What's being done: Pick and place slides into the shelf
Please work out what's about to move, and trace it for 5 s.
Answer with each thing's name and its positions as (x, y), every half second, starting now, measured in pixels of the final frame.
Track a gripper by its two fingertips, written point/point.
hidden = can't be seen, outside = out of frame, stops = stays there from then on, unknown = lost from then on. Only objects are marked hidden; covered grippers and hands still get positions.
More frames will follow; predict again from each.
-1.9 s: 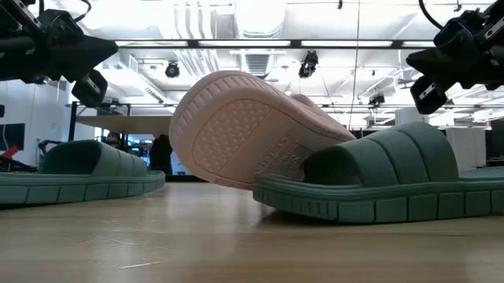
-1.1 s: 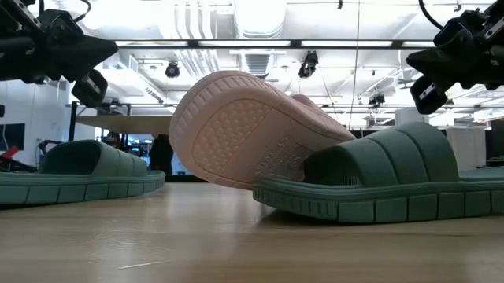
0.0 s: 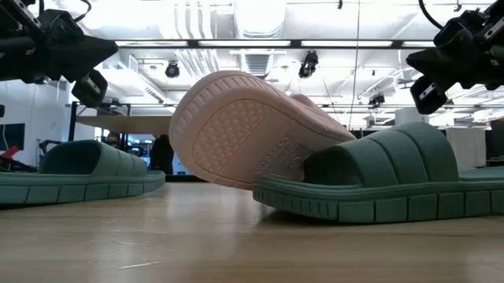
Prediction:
robot's right gripper: (409, 60)/(409, 60) (409, 60)/(409, 60) (409, 60)/(409, 60) (409, 60)/(409, 60) (409, 60)/(409, 60) (409, 60)/(409, 60) (409, 60)/(409, 60) (409, 60)/(409, 60) (409, 60)/(409, 60) (402, 63)/(402, 63) (384, 28)/(383, 30)

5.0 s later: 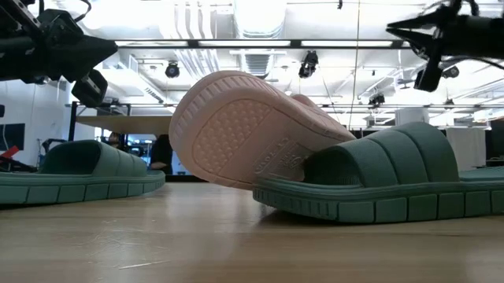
pink slide sandal: (264, 132) (264, 132) (264, 132) (264, 132) (264, 132) (264, 132) (264, 132) (264, 132) (264, 132) (251, 146) (242, 156)
robot's right gripper: (384, 28)/(383, 30) (340, 33)/(342, 39) (344, 69)/(347, 73) (286, 64)/(289, 69) (312, 59)/(313, 64) (321, 33)/(324, 43) (320, 24)/(326, 45) (320, 68)/(329, 87) (324, 108)/(332, 127) (320, 119)/(329, 139) (307, 120)/(308, 125)

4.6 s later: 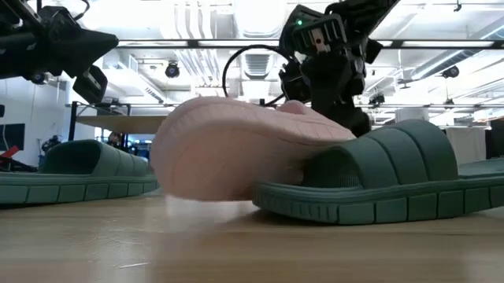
pink slide sandal: (249, 149) (240, 158) (228, 101) (211, 55) (194, 72) (188, 68) (184, 87) (184, 99) (185, 103) (183, 106) (179, 106)
robot's left gripper: (115, 48)/(114, 48) (115, 48)/(114, 47) (115, 48)/(114, 48) (114, 42)/(114, 41) outside outside (145, 24)/(145, 23) (170, 48)/(170, 47) (166, 62)/(167, 62) (161, 94)/(162, 94) (163, 110)/(163, 110)
robot's right gripper: (315, 119)/(324, 141) (305, 121)/(305, 122) (257, 25)/(257, 25) (246, 24)/(246, 25) (217, 40)/(218, 40) (215, 40)/(215, 41) (206, 63)/(206, 63) (206, 82)/(206, 82) (210, 87)/(210, 87) (209, 99)/(209, 100) (208, 96)/(211, 101)

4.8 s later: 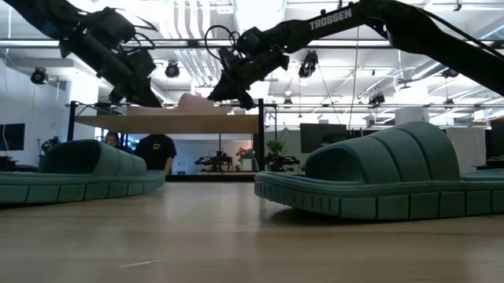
pink slide sandal: (181, 106) (176, 107) (176, 107) (176, 106) (175, 106) (172, 105) (169, 104) (170, 105) (167, 104) stops
robot's left gripper: (161, 106)/(161, 106) (166, 110)/(166, 110) (165, 86)/(165, 85) (155, 105)/(155, 105) (157, 115)/(158, 115) (160, 115)/(160, 115) (156, 109)/(156, 109) (155, 106)/(155, 106) (153, 109)/(153, 109) (152, 102)/(152, 102) (145, 92)/(145, 92)
robot's right gripper: (208, 97)/(209, 98) (217, 97)/(225, 104) (226, 97)/(232, 105) (225, 102)/(231, 107) (224, 108)/(229, 111) (216, 112)/(220, 115) (207, 110)/(212, 113) (211, 107)/(216, 111) (200, 110)/(204, 113) (196, 109)/(201, 112) (194, 107)/(198, 110)

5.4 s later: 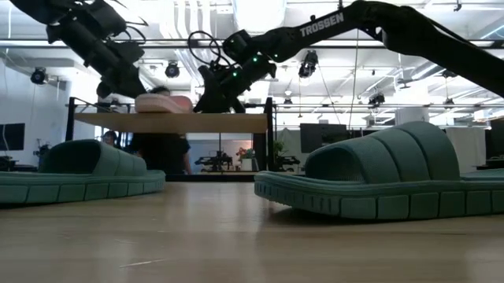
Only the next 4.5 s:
robot's left gripper: (149, 98)/(149, 98) (154, 84)/(154, 84) (172, 74)/(172, 74) (177, 76)/(177, 76) (188, 41)/(188, 41) (200, 15)/(199, 14) (202, 9)/(202, 9) (207, 23)/(207, 23) (206, 19)/(206, 19) (205, 17)/(205, 17)
robot's right gripper: (194, 110)/(199, 114) (217, 98)/(221, 102) (281, 68)/(286, 72) (301, 22)/(311, 31) outside outside outside outside outside outside

